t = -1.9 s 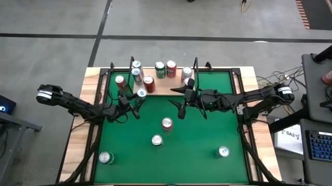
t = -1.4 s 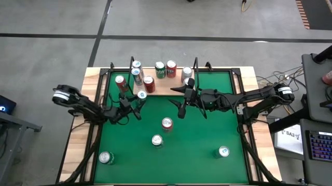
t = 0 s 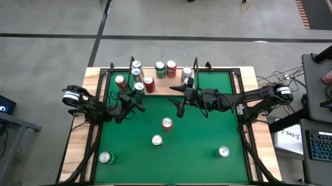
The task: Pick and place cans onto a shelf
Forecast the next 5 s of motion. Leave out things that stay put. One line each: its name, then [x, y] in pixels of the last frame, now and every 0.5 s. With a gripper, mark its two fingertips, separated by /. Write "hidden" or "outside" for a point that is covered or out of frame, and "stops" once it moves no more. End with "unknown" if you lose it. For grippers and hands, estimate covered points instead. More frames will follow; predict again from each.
teal can with silver top: [140, 91] [140, 90] [138, 89] [135, 87] [136, 88] [136, 88] [137, 87] [138, 85] [140, 83] [143, 86] [145, 93]
robot's left gripper: [138, 89]/[144, 93] [141, 88]/[147, 92] [136, 84]/[142, 89] [135, 83]/[141, 88] [135, 83]/[141, 88] [134, 83]/[142, 89] [134, 81]/[142, 88] [133, 81]/[141, 89] [127, 80]/[138, 88] [136, 95]/[139, 109] [137, 93]/[141, 106]
robot's right gripper: [166, 97]/[169, 88] [156, 94]/[159, 85] [144, 91]/[149, 81] [135, 90]/[141, 78] [131, 88]/[135, 79] [132, 87]/[135, 79] [132, 87]/[135, 79] [133, 85]/[136, 77] [136, 79]/[139, 72] [140, 88]/[141, 80] [144, 101]/[144, 93]

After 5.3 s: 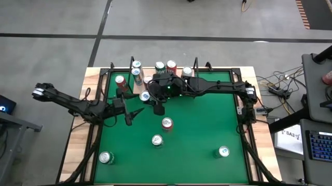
teal can with silver top: [146, 98] [144, 98] [143, 98] [139, 98] [134, 95] [134, 95] [136, 97] [136, 96] [137, 96] [137, 95] [138, 93]
robot's left gripper: [140, 95]/[144, 107] [143, 96]/[148, 109] [144, 97]/[147, 105] [140, 95]/[144, 101] [134, 91]/[138, 96] [134, 93]/[139, 98] [137, 94]/[141, 99] [136, 94]/[141, 98] [136, 93]/[141, 96] [135, 92]/[141, 95] [137, 89]/[143, 92]
robot's right gripper: [144, 102]/[144, 94] [139, 104]/[139, 95] [139, 105]/[138, 95] [141, 101]/[141, 87] [147, 96]/[149, 82] [155, 97]/[156, 83] stops

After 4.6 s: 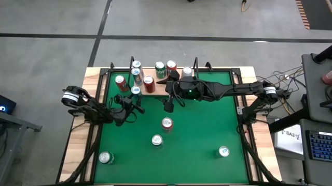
robot's left gripper: [136, 91]/[142, 94] [137, 89]/[142, 92] [136, 88]/[142, 90] [135, 87]/[141, 89] stops

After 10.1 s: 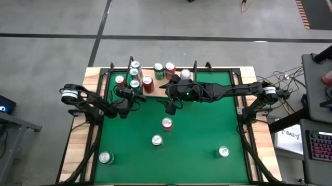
robot's left gripper: [133, 82]/[142, 84] [132, 81]/[141, 83] [132, 80]/[141, 82] [131, 79]/[140, 81] [130, 78]/[138, 80] [134, 87]/[142, 94] [141, 103]/[143, 106] [141, 96]/[141, 96] [139, 89]/[139, 89] stops
robot's right gripper: [157, 100]/[159, 88] [157, 100]/[159, 88] [157, 100]/[159, 88] [157, 100]/[159, 88] [156, 100]/[159, 88] [156, 100]/[159, 87] [161, 103]/[164, 91] [166, 105]/[169, 94] [168, 106]/[171, 95] [171, 107]/[174, 96] [192, 102]/[197, 95]

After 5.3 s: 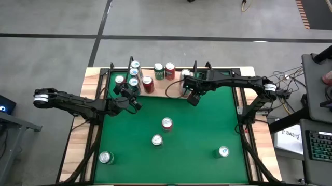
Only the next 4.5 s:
robot's left gripper: [138, 89]/[138, 89] [138, 89]/[138, 89] [139, 90]/[139, 90] [137, 89]/[137, 89] [135, 86]/[135, 86] [134, 82]/[134, 82] [131, 81]/[131, 81] stops
robot's right gripper: [195, 95]/[199, 89] [196, 90]/[199, 85] [194, 94]/[197, 90] [191, 98]/[194, 93] [190, 98]/[193, 93] stops

